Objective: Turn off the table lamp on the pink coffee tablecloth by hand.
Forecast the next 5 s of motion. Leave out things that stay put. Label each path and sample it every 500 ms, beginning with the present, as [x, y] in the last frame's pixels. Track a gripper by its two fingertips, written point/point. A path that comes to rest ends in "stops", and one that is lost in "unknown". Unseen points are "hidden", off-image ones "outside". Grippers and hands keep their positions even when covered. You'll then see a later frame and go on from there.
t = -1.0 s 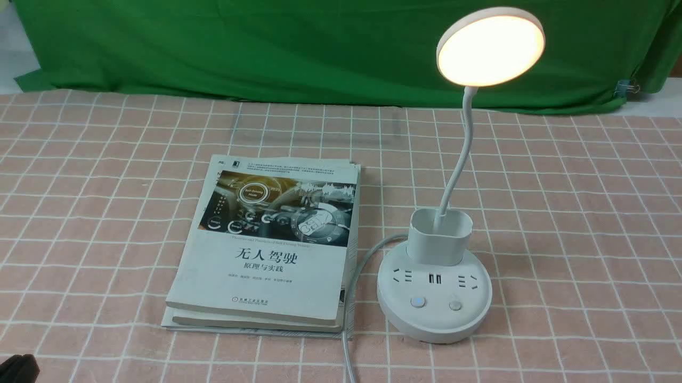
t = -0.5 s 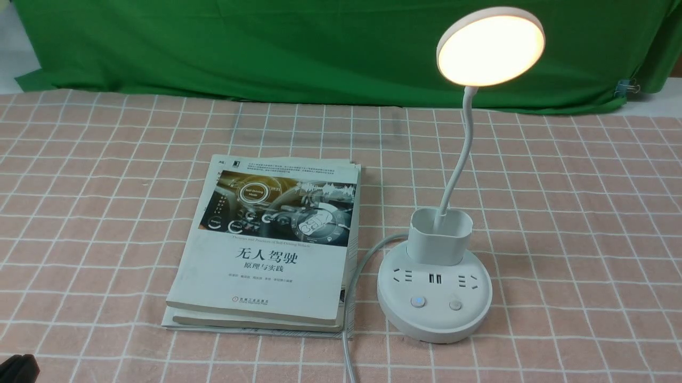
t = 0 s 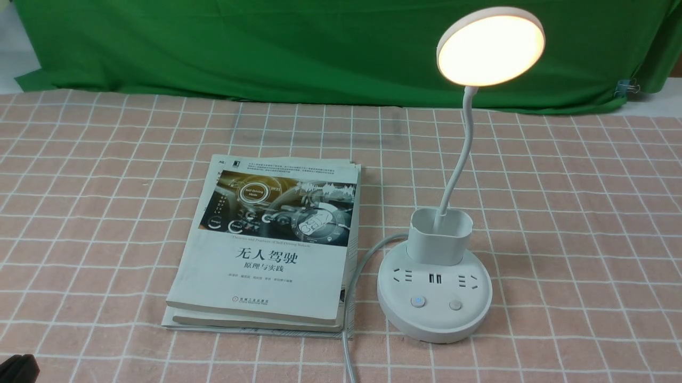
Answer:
robot's right gripper: outside outside outside outside [498, 284]/[502, 283] [427, 265]/[431, 264] [424, 267]/[428, 267] [433, 250]/[436, 250] [431, 263]/[435, 263] [431, 267]/[435, 267] [446, 263]/[450, 262]

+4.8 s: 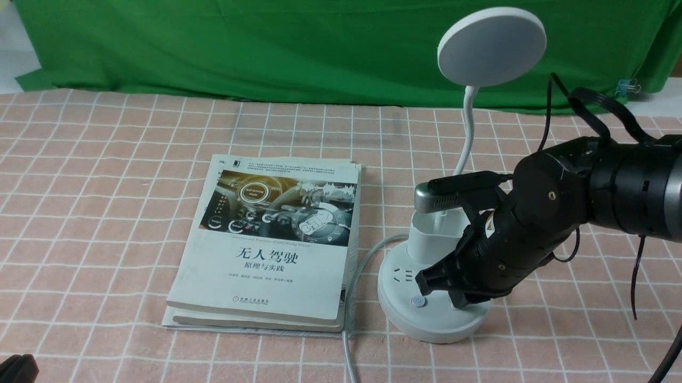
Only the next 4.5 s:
robot's right gripper: [432, 267]/[435, 267] [511, 298]/[515, 297] [570, 263]/[578, 260] outside outside outside outside outside stops

